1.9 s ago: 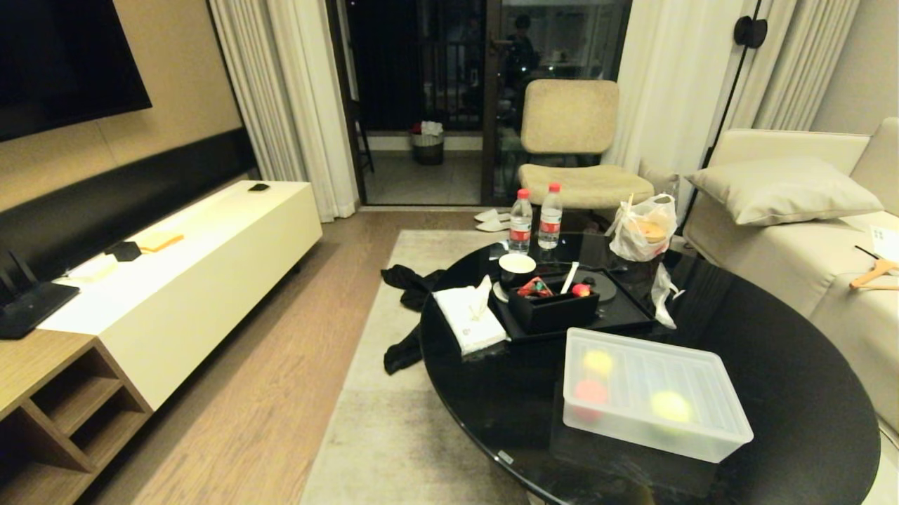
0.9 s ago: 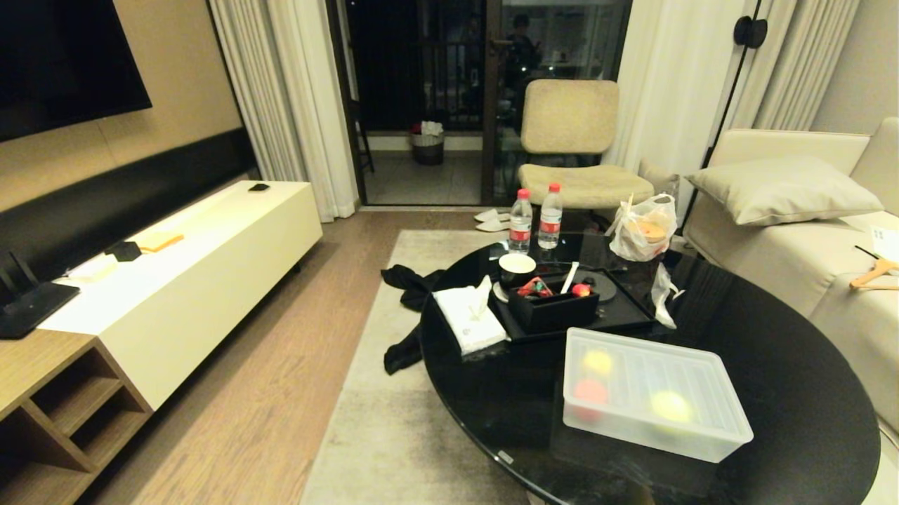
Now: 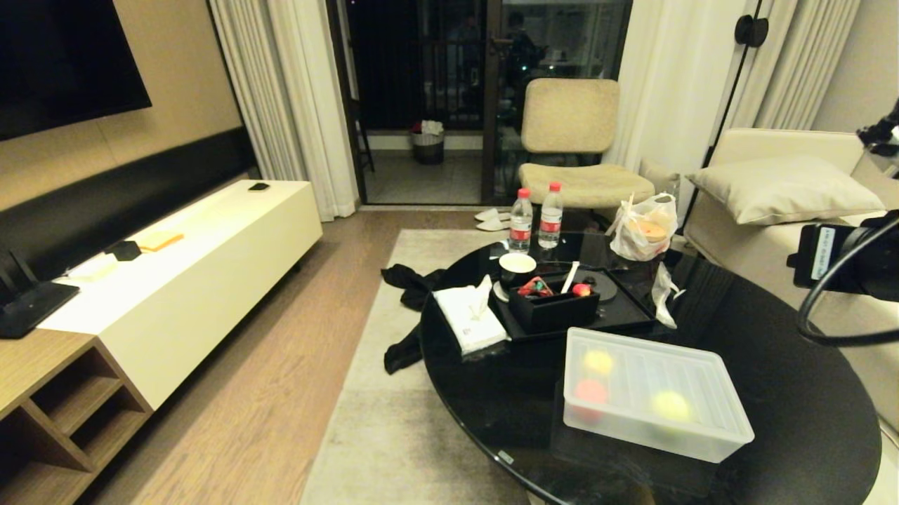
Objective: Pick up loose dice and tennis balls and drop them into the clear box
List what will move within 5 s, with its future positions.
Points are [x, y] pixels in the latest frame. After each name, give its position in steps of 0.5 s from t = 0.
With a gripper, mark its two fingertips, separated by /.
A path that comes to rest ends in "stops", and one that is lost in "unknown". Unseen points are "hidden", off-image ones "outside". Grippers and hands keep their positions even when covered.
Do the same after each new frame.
robot's right gripper: [817, 253]/[819, 253] [777, 293]/[778, 293] [746, 327]/[747, 327] [720, 349]/[746, 355] [719, 357]/[777, 371] [717, 365]/[787, 383] [714, 368]/[788, 387] [722, 374]/[799, 393] [725, 379]/[804, 399] [724, 379]/[803, 398] [735, 382]/[778, 393]

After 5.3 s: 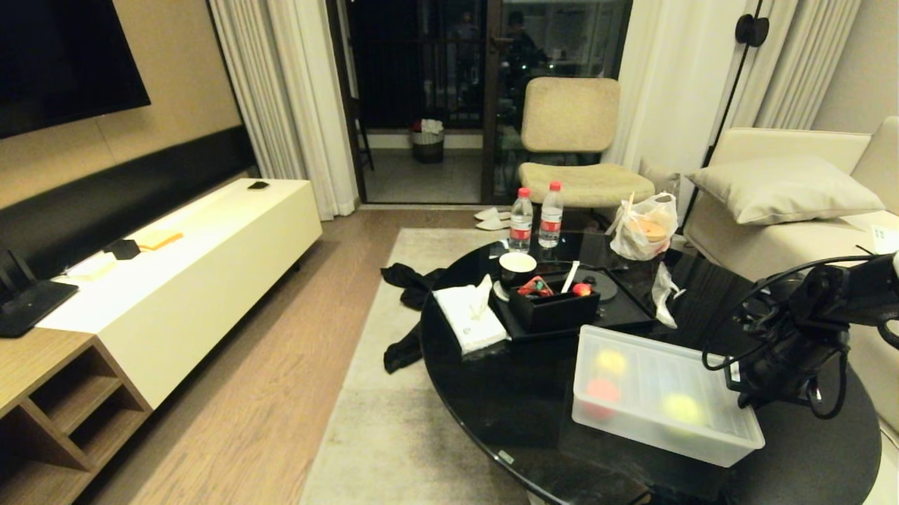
translucent plastic lid: [664, 383] [666, 378] [668, 373] [670, 369] [674, 363] [680, 360] [689, 355] [699, 351] [703, 347] [709, 332] [740, 322]
robot's right gripper: [746, 390]/[749, 391] [745, 387]/[748, 388] [749, 375]/[751, 375] [755, 360]/[757, 361] [763, 348]/[765, 348] [772, 341]/[775, 342] [780, 333]/[783, 334] [790, 325]/[793, 326] [793, 322]/[796, 323] [802, 307]/[804, 308] [857, 292]/[859, 294]

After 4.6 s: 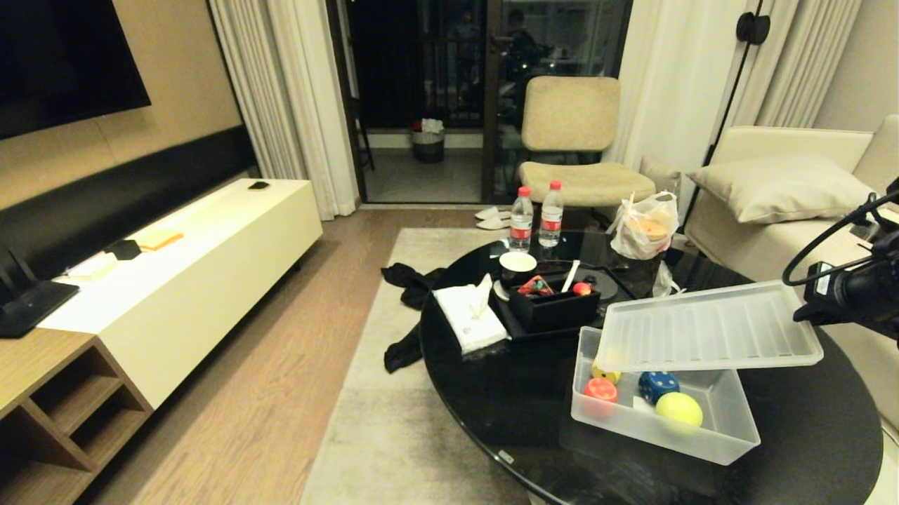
translucent plastic lid: [711, 328] [747, 321] [784, 313] [817, 307] [832, 303] [834, 306] [828, 325] [822, 343] [816, 358] [811, 365] [804, 371]
robot's right gripper: [807, 305]/[810, 307] [870, 292]/[873, 293] outside outside outside outside outside outside outside outside [896, 385]/[898, 387]

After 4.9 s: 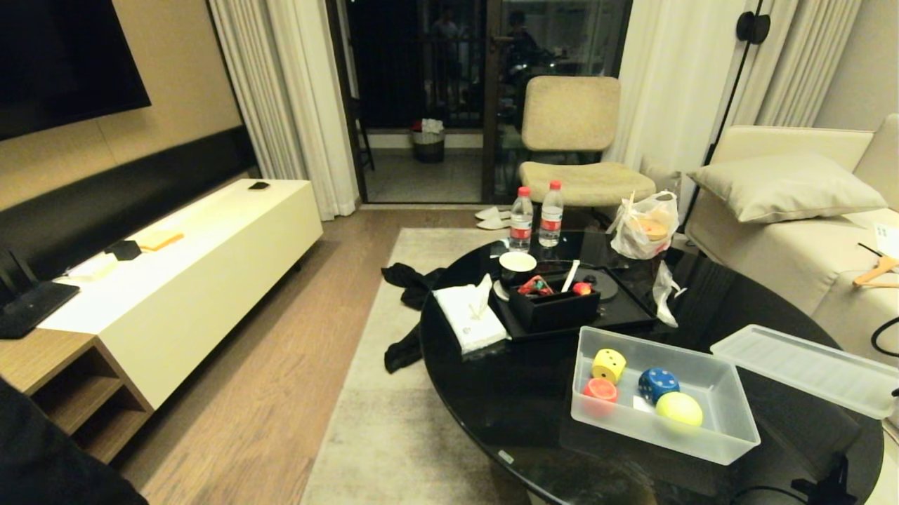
translucent plastic lid: [806, 370] [798, 373] [790, 376] [784, 378] stops
robot's right gripper: [898, 382]/outside [885, 391]/[888, 393] [869, 396]/[871, 398] [857, 404]/[859, 405] [851, 406]/[853, 408] [851, 406]/[853, 408] [838, 393]/[871, 419] [844, 367]/[898, 409] [879, 334]/outside [884, 285]/[885, 286] [817, 253]/[818, 253]

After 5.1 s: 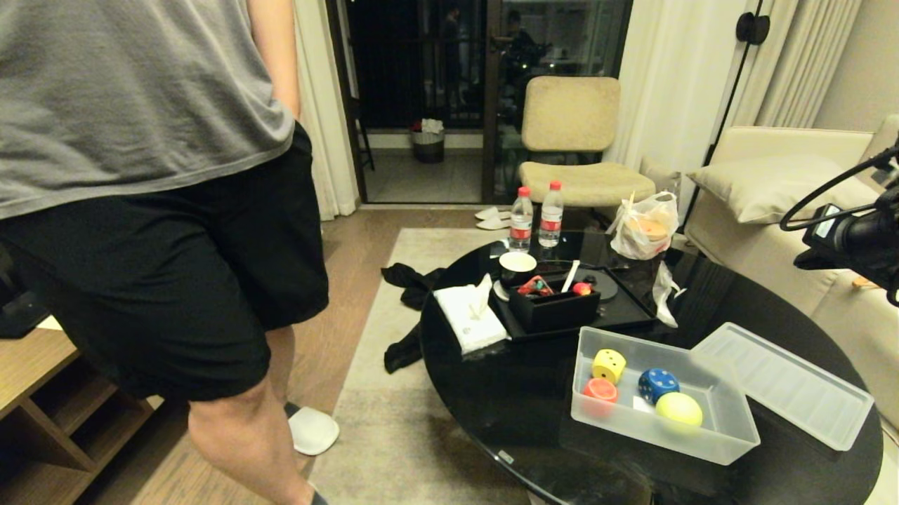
robot's right gripper: [807, 251]/[808, 252] [731, 248]/[732, 249] [660, 252]/[661, 252] [640, 259]/[641, 259] [705, 289]/[707, 289] [823, 334]/[825, 335] outside outside outside outside outside

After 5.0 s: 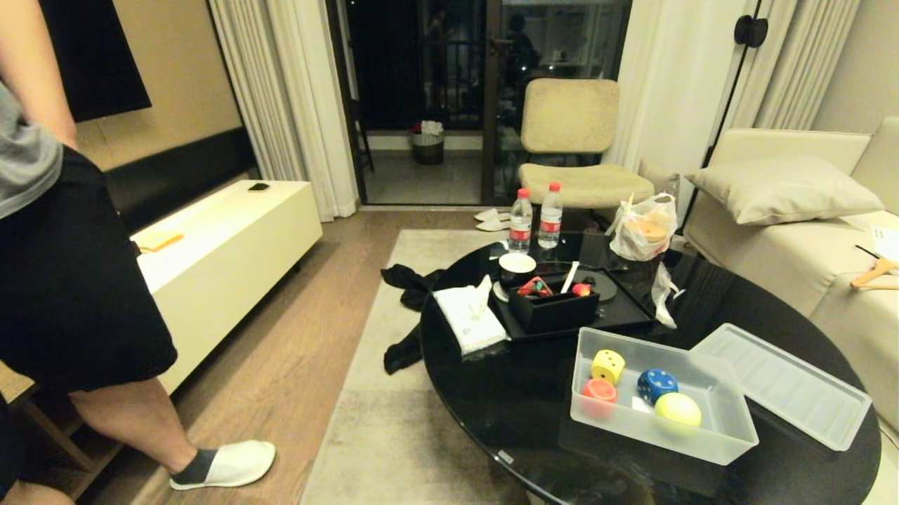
translucent plastic lid: [782, 383] [782, 383] [782, 383] [782, 383] [780, 380] [761, 361] [743, 341] [723, 321] [703, 298] [685, 278] [669, 263]
clear plastic box: [662, 394] [662, 394] [662, 394] [662, 394] [660, 391] [645, 369] [631, 347] [616, 324] [601, 300] [588, 278] [578, 262]
yellow die: [608, 366] [608, 366] [608, 366] [608, 366] [607, 364] [598, 346] [589, 327] [579, 308] [570, 287] [561, 267] [554, 252]
red die: [600, 397] [600, 397] [600, 397] [600, 397] [599, 394] [589, 372] [579, 350] [570, 328] [561, 304] [552, 281] [546, 265]
blue die: [657, 386] [657, 386] [657, 386] [657, 386] [656, 383] [643, 362] [631, 342] [618, 321] [605, 297] [592, 276] [583, 260]
yellow tennis ball: [678, 412] [678, 412] [678, 412] [678, 412] [677, 409] [662, 385] [647, 361] [631, 337] [616, 311] [601, 288] [591, 270]

